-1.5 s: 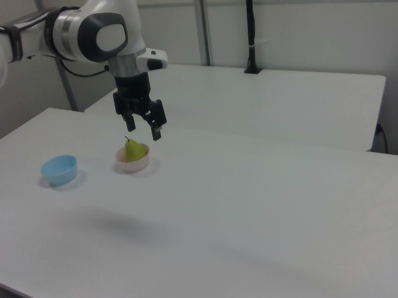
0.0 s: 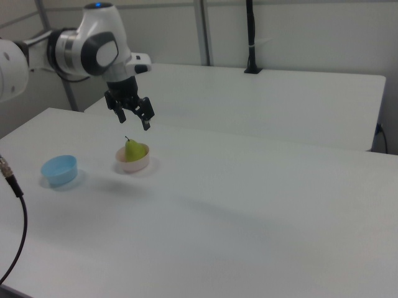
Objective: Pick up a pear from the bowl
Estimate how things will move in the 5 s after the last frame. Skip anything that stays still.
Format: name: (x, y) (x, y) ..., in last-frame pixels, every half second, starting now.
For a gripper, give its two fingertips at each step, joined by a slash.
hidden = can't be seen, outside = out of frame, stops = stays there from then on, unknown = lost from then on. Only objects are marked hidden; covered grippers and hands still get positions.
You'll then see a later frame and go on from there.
green pear: (135, 152) (135, 152) (135, 152) (136, 152) (135, 140) (136, 125) (152, 148) (167, 170) (180, 189) stops
gripper: (147, 129)/(125, 122) (139, 142)/(118, 136) (142, 154)/(122, 150) (142, 158)/(129, 156) (142, 152)/(129, 150) (141, 127)/(128, 124) (176, 141)/(160, 139) (180, 178)/(164, 176) (186, 192)/(170, 190) (192, 180)/(167, 177) (176, 141)/(151, 138)

